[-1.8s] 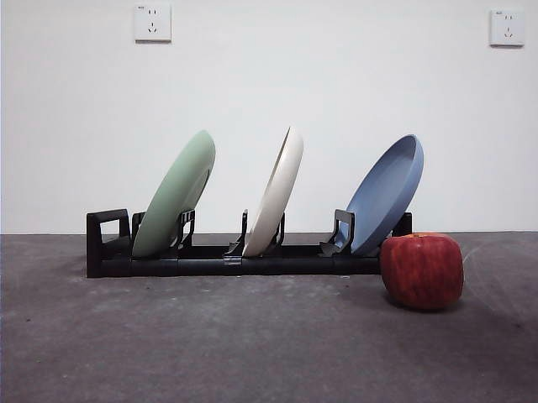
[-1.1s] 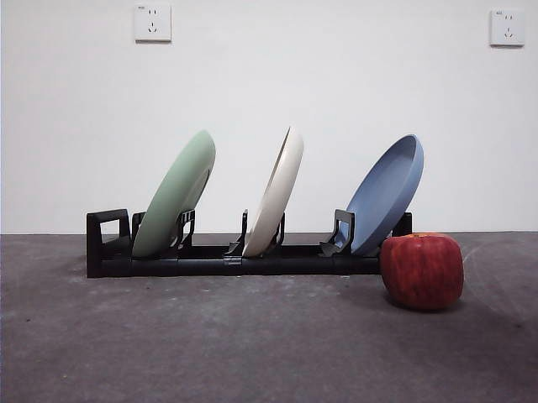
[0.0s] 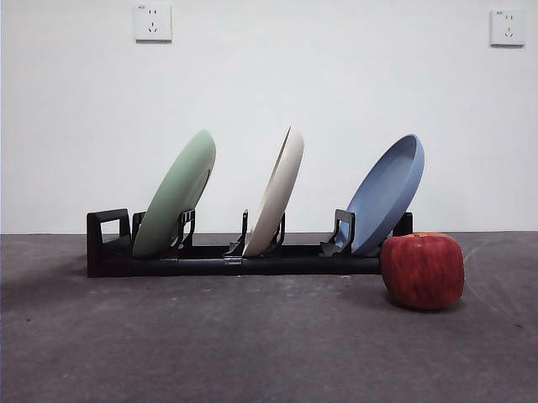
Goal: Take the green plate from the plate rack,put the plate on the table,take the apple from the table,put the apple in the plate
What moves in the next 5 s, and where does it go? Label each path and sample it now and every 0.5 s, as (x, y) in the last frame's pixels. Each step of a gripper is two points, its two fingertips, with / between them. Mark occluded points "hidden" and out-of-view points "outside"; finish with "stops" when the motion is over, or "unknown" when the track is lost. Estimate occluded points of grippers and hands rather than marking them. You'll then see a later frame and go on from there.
green plate: (174, 195) (174, 195) (174, 195) (174, 195) (174, 195) (177, 187) (178, 72) hidden (55, 32) (197, 223) (208, 273)
left gripper: outside outside (161, 55)/(200, 33) (175, 100)/(214, 85) (181, 138)/(220, 129) (196, 139)/(213, 137) outside outside outside (260, 183)/(271, 189) (267, 271)/(278, 282)
right gripper: outside outside (365, 0)/(419, 32) (371, 0)/(428, 34) (375, 0)/(432, 34) (375, 0)/(432, 34) (375, 0)/(432, 34) (390, 13)/(451, 41) (404, 24)/(468, 50) (410, 28)/(476, 53) (413, 29)/(479, 54)

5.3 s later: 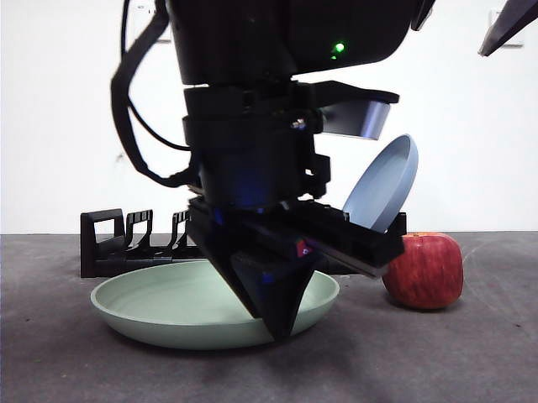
red apple: (422, 270) (422, 270) (422, 270) (422, 270) (422, 270) (405, 237) (318, 160) (218, 141) (222, 212) (225, 270) (226, 270)
left gripper: (271, 324)/(282, 339) (251, 44)/(305, 20) outside outside outside outside outside outside outside outside outside
right gripper: (415, 30)/(482, 55) (440, 37)/(510, 63) (436, 86)/(506, 96) (406, 179)/(474, 179) (394, 236)/(461, 231) (374, 240)/(443, 232) (288, 155)/(356, 160) (186, 133)/(258, 149) (191, 212)/(263, 211) (196, 275)/(266, 264) (197, 277)/(273, 267)

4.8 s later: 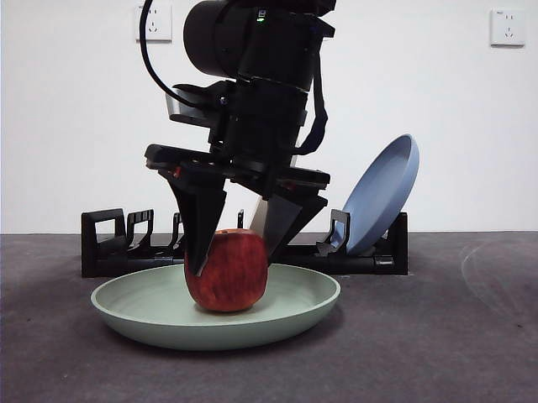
right gripper: (196, 275)/(266, 264) (198, 276)/(281, 267) (202, 155)/(283, 167) outside outside outside outside outside outside outside outside

